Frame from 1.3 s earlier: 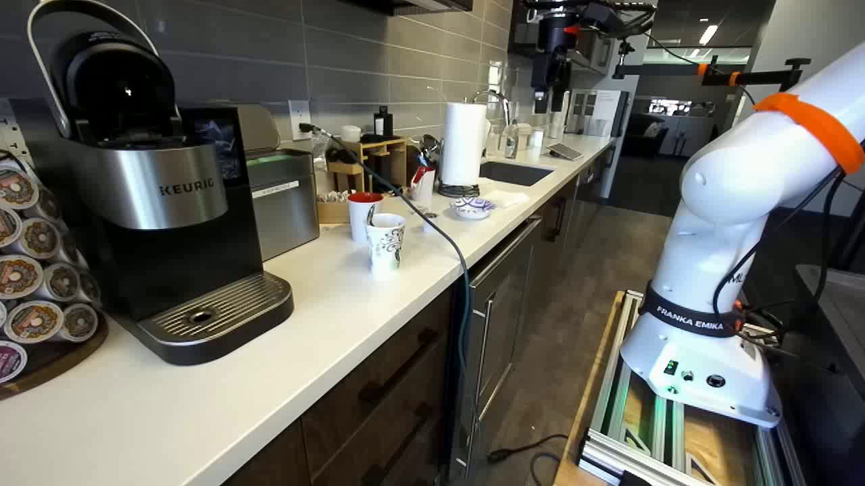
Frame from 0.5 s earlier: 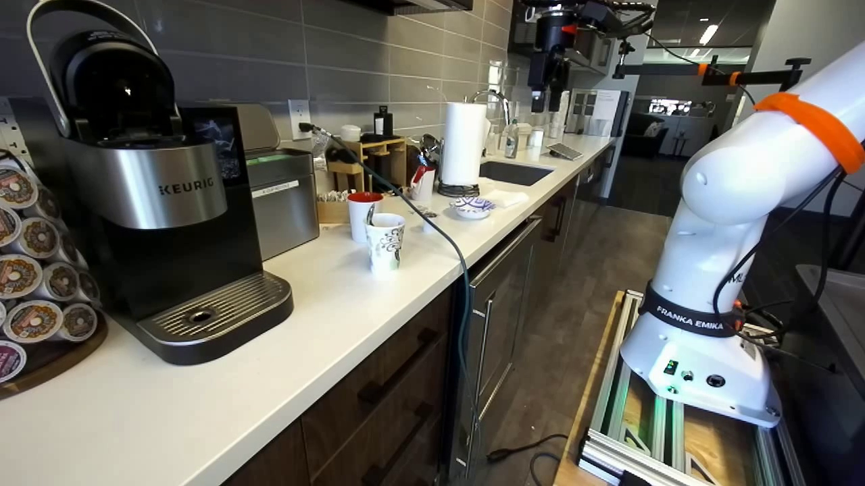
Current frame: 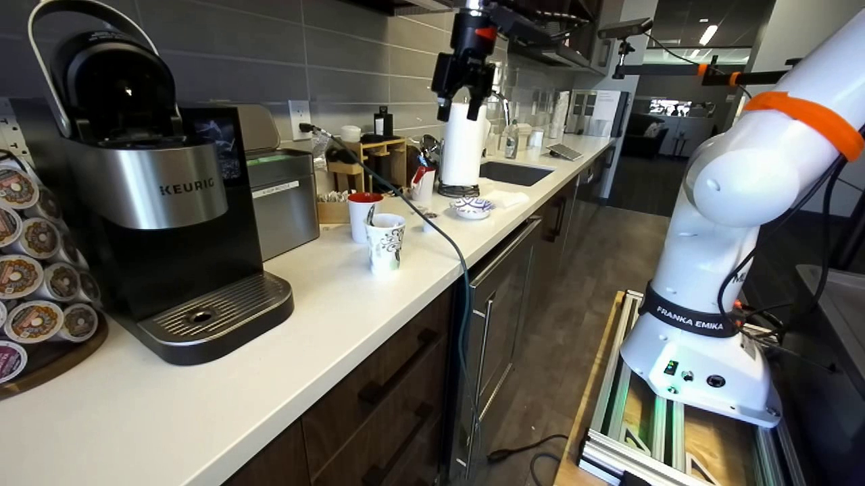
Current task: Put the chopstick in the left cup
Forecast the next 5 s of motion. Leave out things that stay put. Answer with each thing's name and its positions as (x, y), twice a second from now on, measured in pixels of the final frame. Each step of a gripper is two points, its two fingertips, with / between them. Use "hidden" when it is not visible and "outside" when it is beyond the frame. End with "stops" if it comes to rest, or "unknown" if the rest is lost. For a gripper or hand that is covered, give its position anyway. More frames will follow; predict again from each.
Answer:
gripper: (471, 120)/(445, 121) (436, 138)/(406, 144) (435, 139)/(403, 146) (417, 173)/(380, 176) (392, 177)/(357, 174) (384, 178)/(349, 175) (383, 179)/(348, 177) (384, 177)/(351, 175) (380, 184)/(359, 184) (372, 186)/(370, 186) (371, 184)/(369, 184)

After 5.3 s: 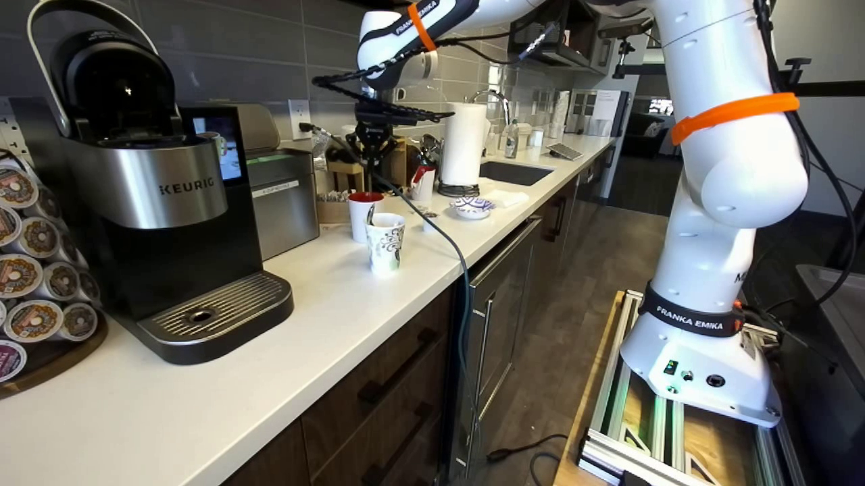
wooden chopstick: (369, 190) (375, 170) (380, 150) (388, 142) (397, 142) (402, 139) (399, 141) (393, 151) (389, 166) (385, 182) (381, 191)
gripper: (371, 173)/(369, 173) (369, 149)/(367, 149) (381, 127)/(380, 126) (395, 114)/(393, 114) (413, 116)/(411, 115) (412, 114)/(411, 113) (410, 106)/(408, 105) (396, 119)/(394, 119) (393, 131)/(391, 131) (385, 145)/(384, 145) (383, 154)/(381, 154)

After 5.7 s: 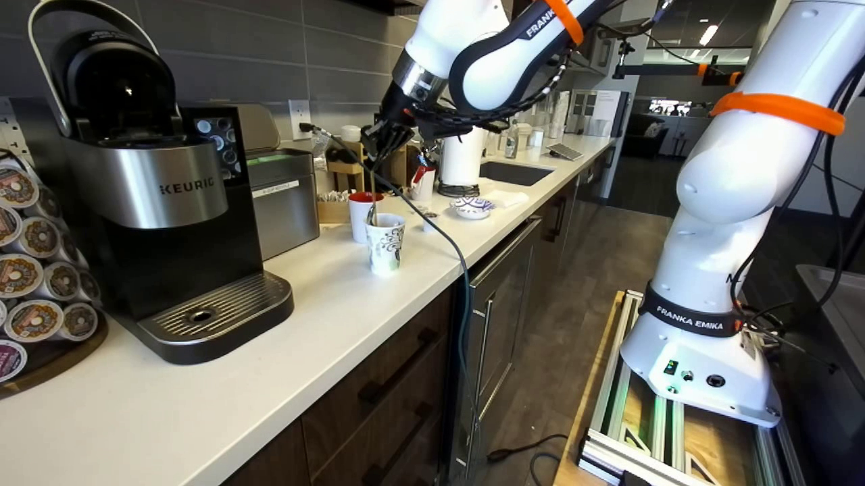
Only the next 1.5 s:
gripper: (370, 167)/(369, 167) (366, 181)/(363, 182) (371, 182)/(353, 189) (381, 176)/(349, 176)

